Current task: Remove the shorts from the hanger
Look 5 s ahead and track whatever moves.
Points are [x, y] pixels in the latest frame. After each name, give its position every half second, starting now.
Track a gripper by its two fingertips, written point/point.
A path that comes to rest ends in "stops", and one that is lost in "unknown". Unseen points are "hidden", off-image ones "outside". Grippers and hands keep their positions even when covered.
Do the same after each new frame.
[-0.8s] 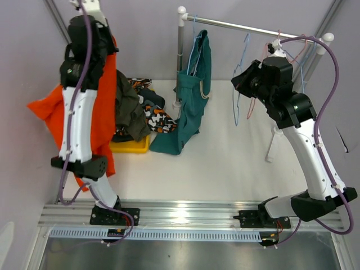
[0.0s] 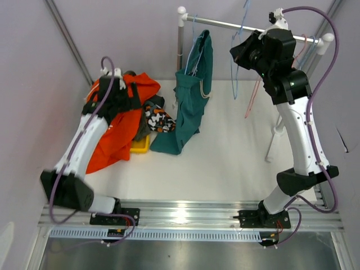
teal shorts: [188, 100] [189, 98] [189, 97] [189, 97] [189, 97] [189, 97] [189, 97] [196, 91] [201, 100] [192, 118] [185, 126]
blue wire hanger: [237, 52] [239, 62] [241, 68] [239, 67] [243, 65] [241, 65] [245, 66] [240, 66] stops
blue wire hanger: [195, 55] [194, 53] [194, 52] [194, 52] [194, 52] [194, 52] [196, 52] [207, 43] [215, 46] [206, 59] [195, 82]
robot's left gripper: [119, 106]/[139, 102] [123, 119]/[142, 117] [126, 125]/[145, 123] [127, 126]/[146, 124] [130, 126]/[148, 126] [130, 126]/[148, 126] [134, 127]/[151, 128] [172, 111]/[189, 121] [199, 117]/[199, 117] [179, 152]/[179, 152] [185, 110]/[185, 110]
robot's right gripper: [233, 50]/[233, 50] [234, 56]/[234, 56] [236, 54]/[255, 64] [206, 38]/[225, 44] [181, 60]/[198, 64] [181, 61]/[190, 63] [187, 62]/[187, 62] [197, 53]/[197, 53] [202, 60]/[202, 60] [204, 59]/[204, 59] [190, 78]/[191, 78]

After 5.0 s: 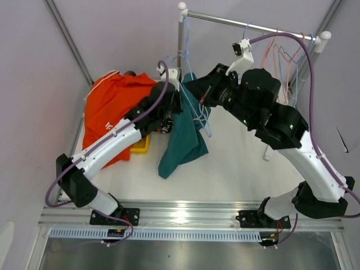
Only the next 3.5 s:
teal shorts: [184, 127] [154, 116] [104, 118] [116, 129] stops
blue wire hanger: [239, 66] [238, 65] [240, 64] [246, 63] [243, 65] stops
blue wire hanger: [194, 84] [207, 71] [221, 60] [222, 49] [221, 65] stops
robot's left gripper: [182, 100]/[182, 100] [118, 66]/[118, 66] [100, 78]/[118, 72] [113, 115]/[133, 110] [118, 121]/[137, 117] [119, 121]/[138, 118] [127, 115]/[148, 120] [79, 134]/[101, 133]
robot's right gripper: [188, 82]/[188, 82] [208, 73]/[208, 73] [219, 61]/[219, 61] [219, 47]/[219, 47] [213, 65]/[221, 70] [226, 71]/[245, 82] [258, 141]/[274, 142] [242, 145]/[260, 144]

